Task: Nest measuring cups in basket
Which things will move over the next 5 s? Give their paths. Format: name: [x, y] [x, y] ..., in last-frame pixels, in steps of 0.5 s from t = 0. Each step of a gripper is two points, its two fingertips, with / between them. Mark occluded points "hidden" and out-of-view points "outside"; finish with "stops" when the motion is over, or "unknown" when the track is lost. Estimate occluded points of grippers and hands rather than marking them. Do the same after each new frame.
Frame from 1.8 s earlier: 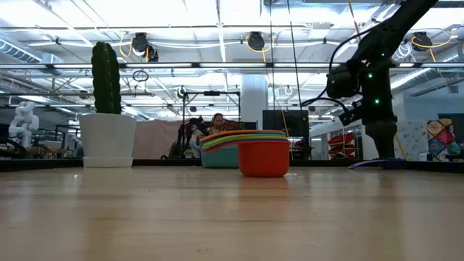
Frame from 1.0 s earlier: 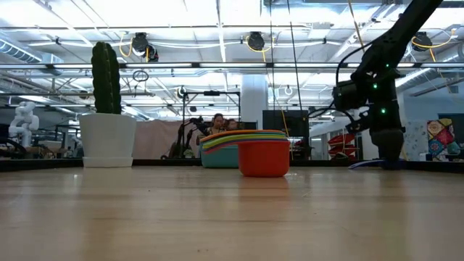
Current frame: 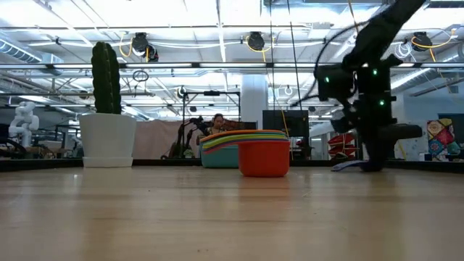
small purple measuring cup: [365, 166] [314, 136] [272, 113] [263, 113] [259, 115] [258, 128] [257, 137] stops
robot's left gripper: outside outside outside outside outside outside outside [191, 49]/[196, 30] [206, 67]/[218, 54] [223, 94]/[236, 87] [223, 114]/[237, 113]
robot's right gripper: [378, 168]/[377, 168] [302, 104]/[302, 104] [285, 121]/[285, 121] [271, 116]/[271, 116] [264, 114]/[264, 114] [264, 123]/[264, 123] [263, 122]/[261, 122] [285, 77]/[282, 82] [402, 126]/[396, 125] [422, 155]/[423, 155] [404, 150]/[404, 153]

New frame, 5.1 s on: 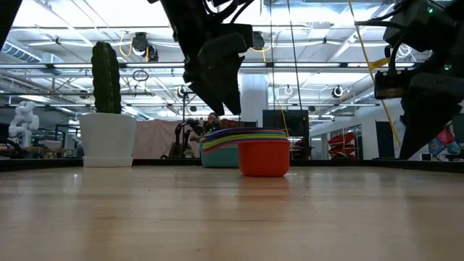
robot's left gripper: [223, 115]/[237, 113] [223, 119]/[235, 120] [225, 122]/[236, 122] [226, 119]/[237, 122] [235, 115]/[247, 114] [226, 118]/[237, 125] [236, 114]/[247, 117] [223, 131]/[232, 143] [224, 134]/[232, 146] [224, 136]/[232, 147] [224, 139]/[230, 145]

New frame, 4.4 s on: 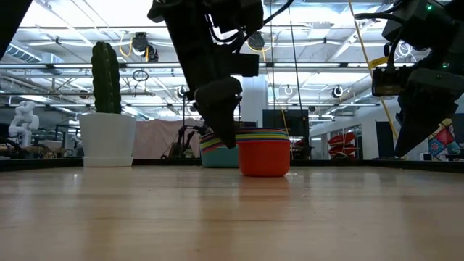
robot's left gripper: [224, 136]/[232, 147] [224, 139]/[230, 146] [226, 140]/[229, 144] [225, 139]/[230, 146] [226, 144]/[230, 147] stops

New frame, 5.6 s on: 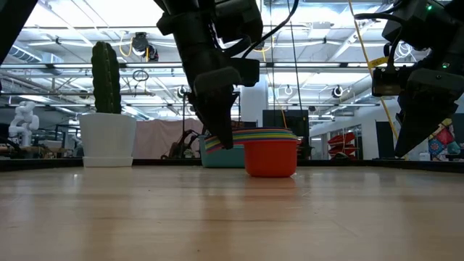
small purple measuring cup: [263, 137] [264, 137] [264, 136] [263, 136] [259, 131] [252, 103] [240, 95] [235, 91] [233, 88] [235, 92] [237, 100]
stack of colourful measuring cups with red outer cup: [265, 152] [265, 152] [265, 152] [265, 152] [261, 146] [253, 116] [242, 106] [237, 99] [235, 96] [237, 100] [239, 109]
robot's left gripper: [226, 147]/[229, 147] [226, 148]/[229, 147] [226, 148]/[229, 147] [226, 148]/[229, 147] [227, 140]/[230, 139] [223, 114]/[226, 113] [214, 105]/[216, 105] [212, 102]/[213, 102] [211, 99]/[212, 99] [215, 101]/[216, 101] [218, 112]/[219, 112]
robot's right gripper: [398, 146]/[397, 150] [398, 146]/[397, 150] [398, 146]/[397, 150] [398, 146]/[396, 150] [398, 146]/[396, 150] [397, 146]/[395, 150] [396, 145]/[395, 149] [394, 144]/[393, 148] [390, 142]/[390, 147] stops

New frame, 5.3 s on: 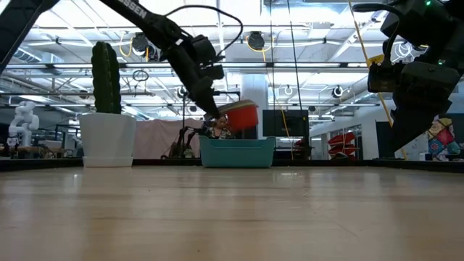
small purple measuring cup: [236, 107] [237, 118] [238, 129] [238, 133] [238, 138] [238, 141] stops
stack of colourful measuring cups with red outer cup: [239, 115] [239, 127] [239, 136] [239, 141] [239, 146] [239, 149] stops
robot's left gripper: [219, 117]/[220, 117] [219, 127]/[219, 126] [219, 138]/[219, 138] [223, 135]/[224, 135] [221, 150]/[222, 150] [220, 150]/[221, 150] [219, 150]/[220, 151] [219, 150]/[222, 151] [220, 149]/[222, 151] [221, 148]/[224, 150] [222, 141]/[225, 141]

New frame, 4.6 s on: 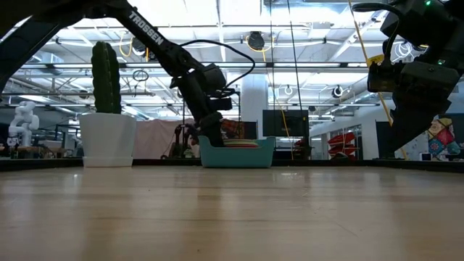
robot's left gripper: [221, 148]/[224, 150] [223, 138]/[226, 139] [229, 122]/[233, 121] [219, 43]/[219, 39] outside [127, 21]/[121, 8] [113, 58]/[104, 47] [109, 69]/[102, 63] [110, 82]/[110, 82] [111, 85]/[111, 85] [112, 85]/[112, 85]
robot's right gripper: [388, 140]/[387, 145] [388, 140]/[388, 145] [388, 140]/[387, 145] [395, 144]/[392, 148] [372, 78]/[369, 87] [382, 54]/[376, 65] [368, 27]/[358, 37] [374, 26]/[364, 35] [370, 53]/[362, 60] [363, 65]/[363, 66] [362, 71]/[362, 71]

